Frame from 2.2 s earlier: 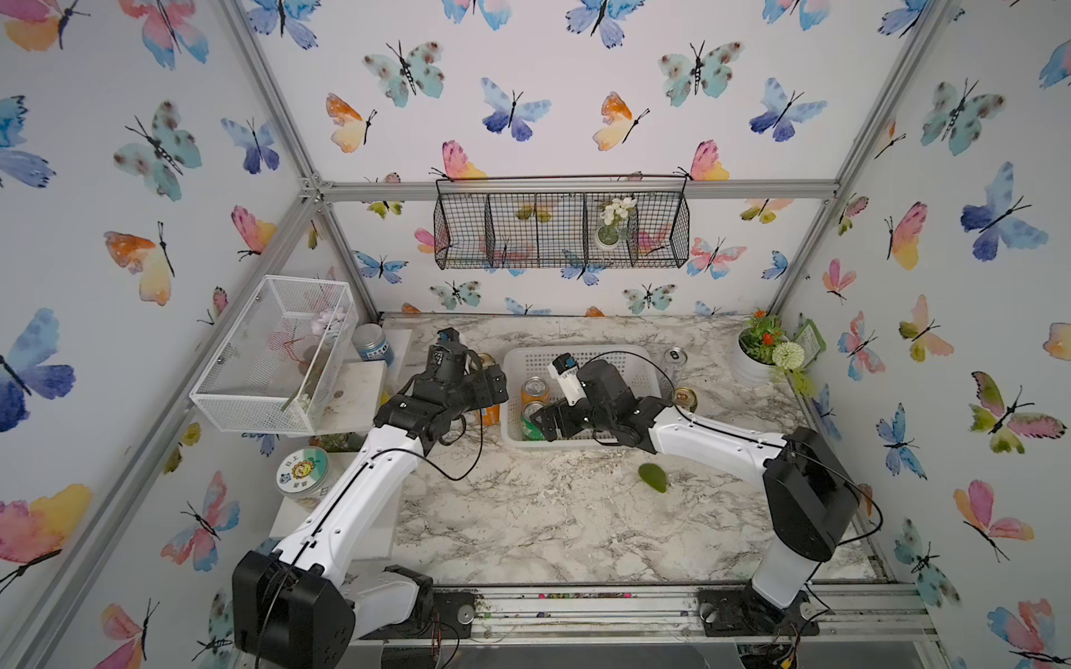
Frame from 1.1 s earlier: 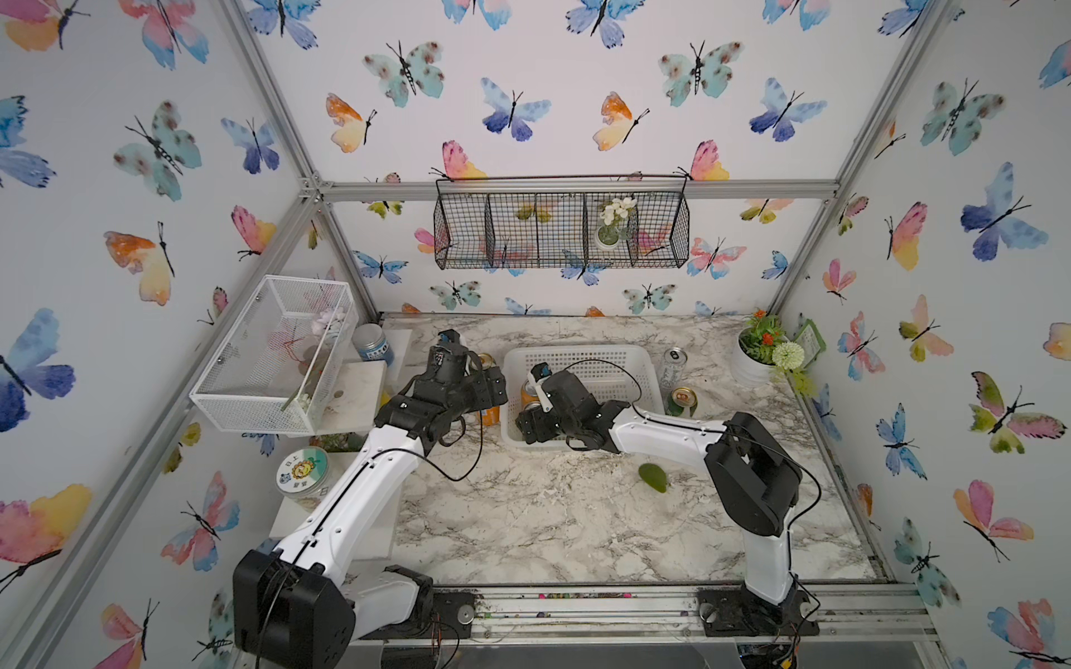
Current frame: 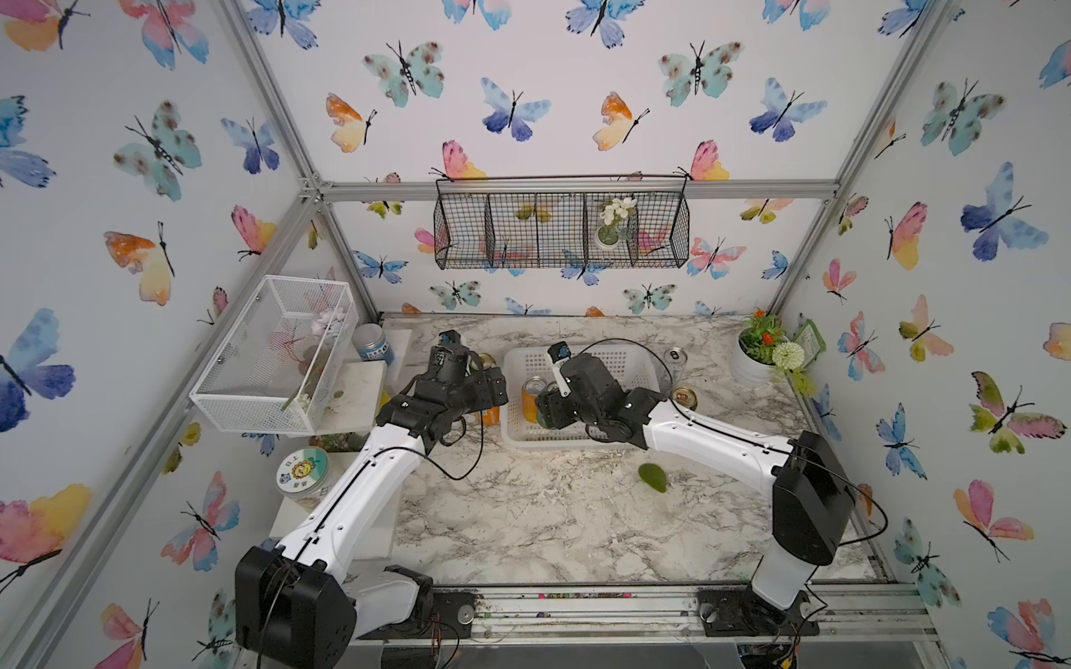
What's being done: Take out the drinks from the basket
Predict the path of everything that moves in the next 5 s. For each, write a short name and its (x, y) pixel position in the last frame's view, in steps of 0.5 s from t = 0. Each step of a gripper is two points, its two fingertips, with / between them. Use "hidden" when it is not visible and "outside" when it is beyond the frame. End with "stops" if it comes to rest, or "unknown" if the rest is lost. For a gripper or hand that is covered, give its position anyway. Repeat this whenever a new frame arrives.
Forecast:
green soda can: (549, 411) (569, 423) (600, 482) stops
left gripper: (467, 383)/(504, 396) (467, 383)/(504, 396) (467, 383)/(504, 396) (467, 383)/(504, 397) (475, 385)/(515, 397) (509, 385)/(553, 391) (517, 391)/(559, 396) (519, 395)/(559, 400) (522, 397)/(554, 402) (521, 391)/(553, 396) (529, 378)/(562, 383)
right gripper: (546, 423)/(544, 398) (566, 435)/(574, 408) (592, 489)/(606, 467) (595, 492)/(609, 467) (591, 483)/(612, 456) (594, 439)/(629, 429) (599, 424)/(637, 421) (601, 421)/(640, 419) (603, 419)/(641, 418) (607, 416)/(646, 417) (623, 403)/(661, 408)

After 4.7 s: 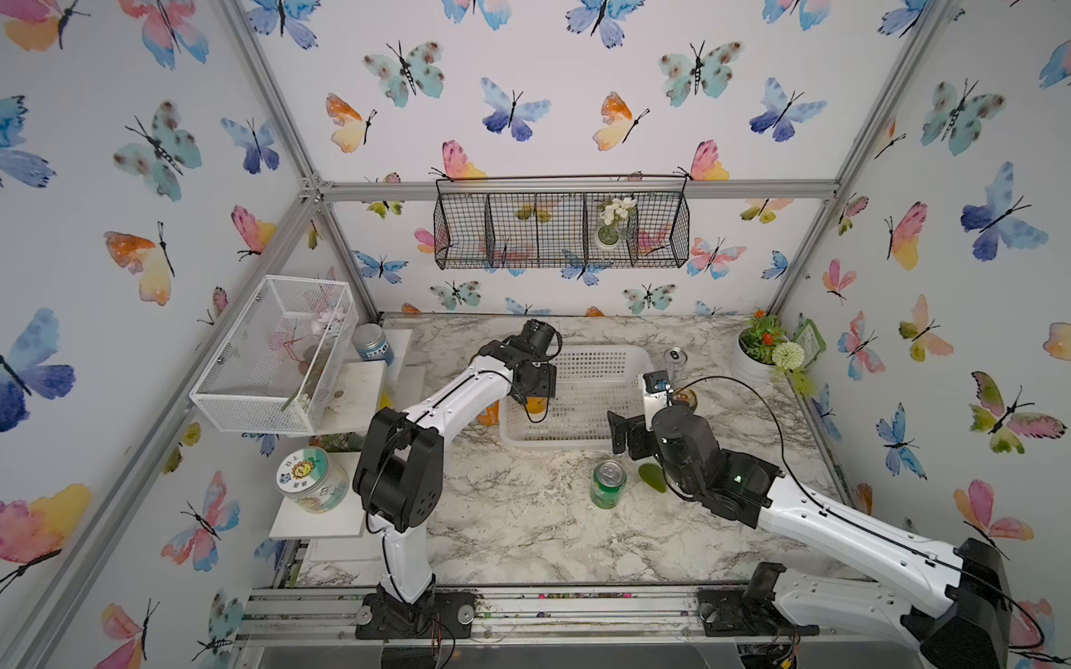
orange soda can: (535, 393) (544, 381) hidden (551, 478) stops
left gripper: (520, 388)/(552, 393) (531, 399)/(564, 406) (534, 447)/(566, 460) (537, 472)/(568, 489) (536, 470)/(574, 487) (535, 467)/(578, 483) (477, 408)/(521, 413) (416, 409)/(471, 403) (383, 419)/(443, 407) (390, 413)/(447, 406) (390, 413)/(447, 406)
right gripper: (609, 415)/(648, 416) (633, 401)/(670, 405) (649, 397)/(683, 401) (649, 396)/(683, 400) (649, 396)/(683, 400) (649, 396)/(683, 400) (655, 391)/(691, 397) (662, 385)/(704, 395) (675, 381)/(728, 398) (696, 393)/(757, 411) (708, 407)/(765, 420)

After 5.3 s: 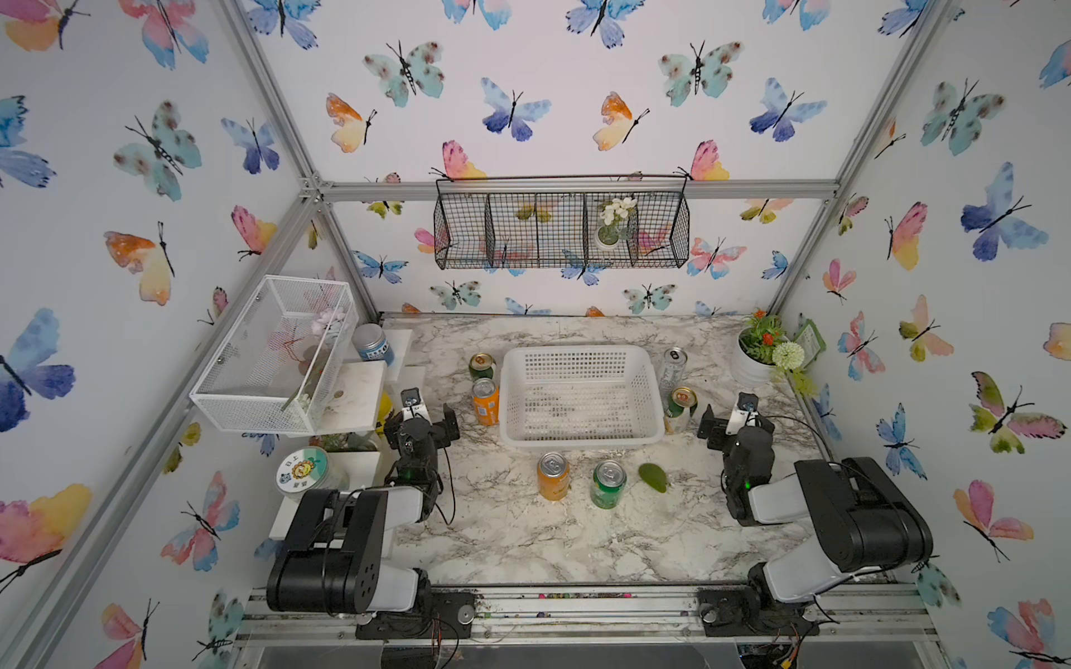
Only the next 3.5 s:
right gripper: (710, 405)/(768, 420) (708, 405)/(766, 420) (708, 405)/(766, 420) (711, 380)/(774, 395) (708, 378)/(773, 392) (698, 407)/(759, 419) stops

